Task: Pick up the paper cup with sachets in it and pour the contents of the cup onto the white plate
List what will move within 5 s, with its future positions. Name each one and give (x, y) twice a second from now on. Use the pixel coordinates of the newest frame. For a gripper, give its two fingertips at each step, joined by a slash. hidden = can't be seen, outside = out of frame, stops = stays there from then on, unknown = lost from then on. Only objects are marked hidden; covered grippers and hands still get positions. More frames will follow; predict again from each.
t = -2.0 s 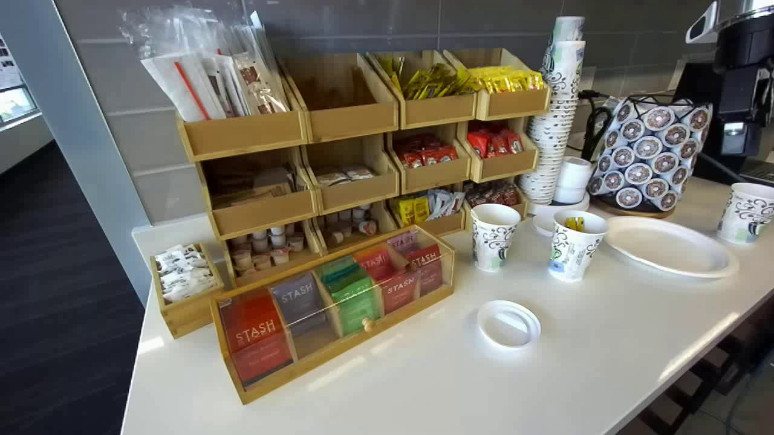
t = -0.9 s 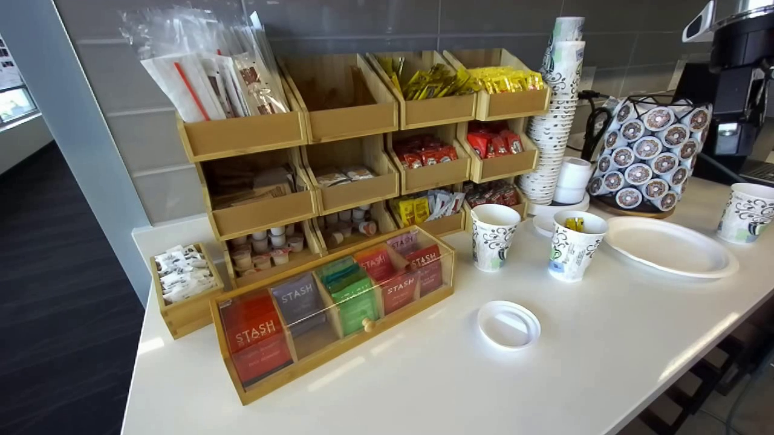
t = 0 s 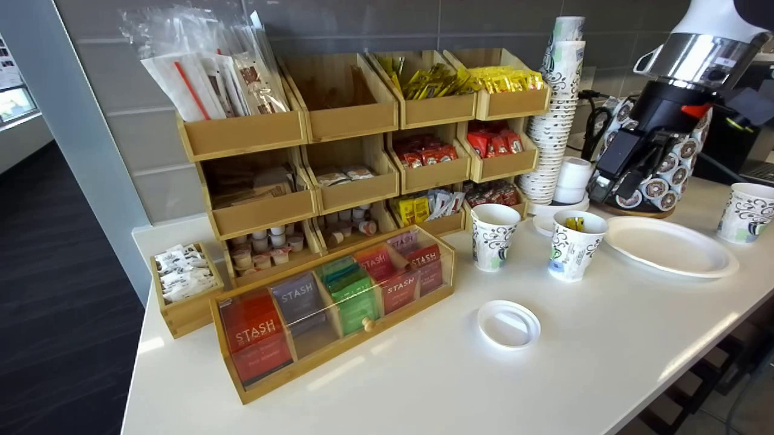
patterned paper cup: (576, 247) (576, 247) (576, 247) (576, 247) (576, 247) (577, 247) (579, 250) (578, 247) (593, 244) (622, 233) (653, 220)
gripper: (622, 198)/(598, 203) (593, 213)/(566, 222) (588, 202)/(560, 211) (584, 206)/(555, 219) (591, 216)/(560, 231) (580, 226)/(553, 241) (567, 231)/(558, 236) (565, 224)/(564, 225) (579, 216)/(578, 217) (608, 196)/(607, 196) (654, 186)/(653, 185)

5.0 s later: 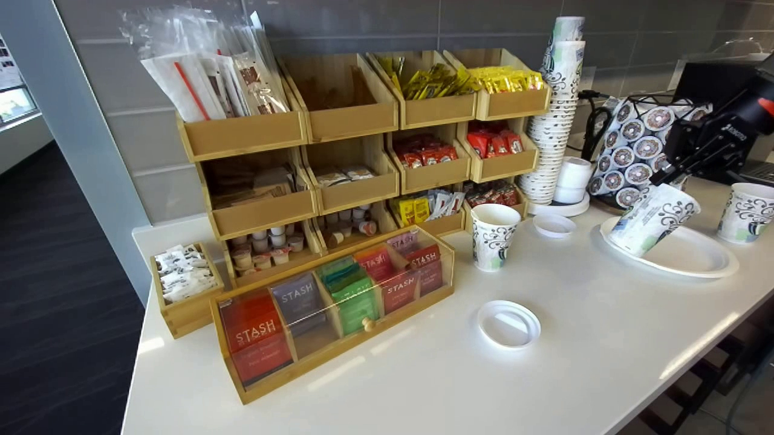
patterned paper cup: (653, 220) (677, 214) (668, 201) (643, 182) (629, 191) (625, 193) (630, 186) (641, 173) (643, 169) stops
yellow sachets: hidden hidden hidden hidden hidden hidden hidden (672, 210) (667, 219) (661, 231) (654, 243)
gripper: (654, 186)/(653, 185) (691, 185)/(690, 183) (689, 163)/(689, 162) (665, 158)/(665, 156) (651, 171)/(651, 169) (647, 173)/(647, 171) (650, 168)/(650, 166) (665, 155)/(665, 154) (651, 169)/(651, 167) (645, 169)/(645, 167) (657, 158)/(657, 157)

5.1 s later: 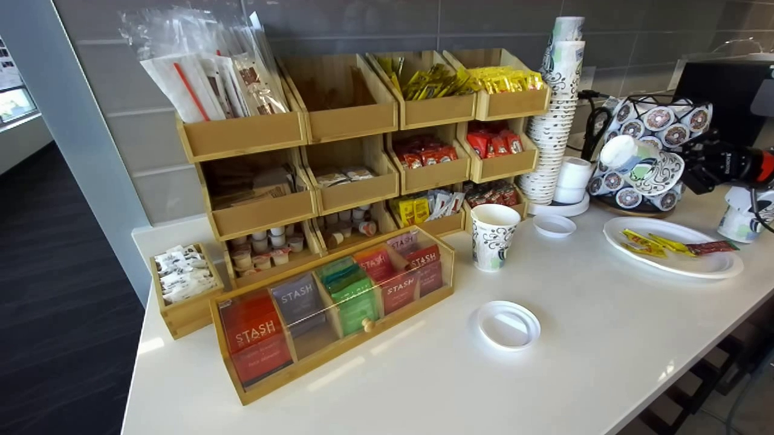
patterned paper cup: (642, 164) (644, 164) (659, 165) (685, 165) (685, 161) (663, 157) (647, 182) (630, 207) (619, 235) (616, 247) (616, 247)
gripper: (658, 158)/(658, 156) (656, 158)/(656, 156) (672, 156)/(672, 154) (707, 150)/(707, 148) (712, 138)/(713, 136) (688, 123)/(689, 121) (651, 129)/(651, 128) (629, 174)/(628, 174) (614, 230)/(614, 230) stops

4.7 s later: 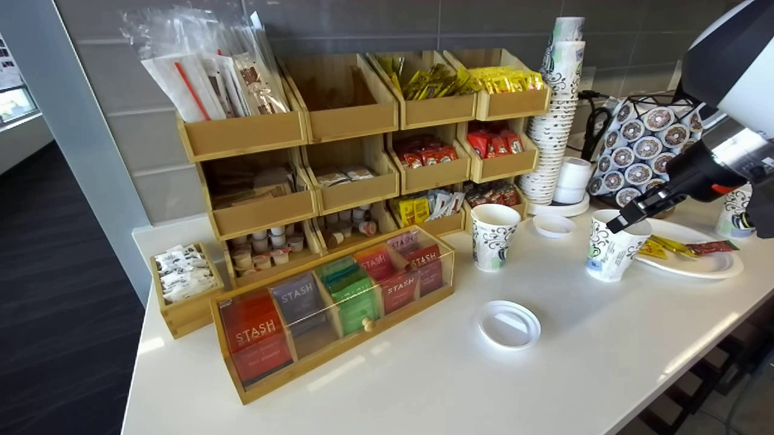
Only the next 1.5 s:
gripper: (611, 229)/(610, 230) (611, 229)/(610, 230) (617, 224)/(605, 230) (631, 215)/(605, 228)

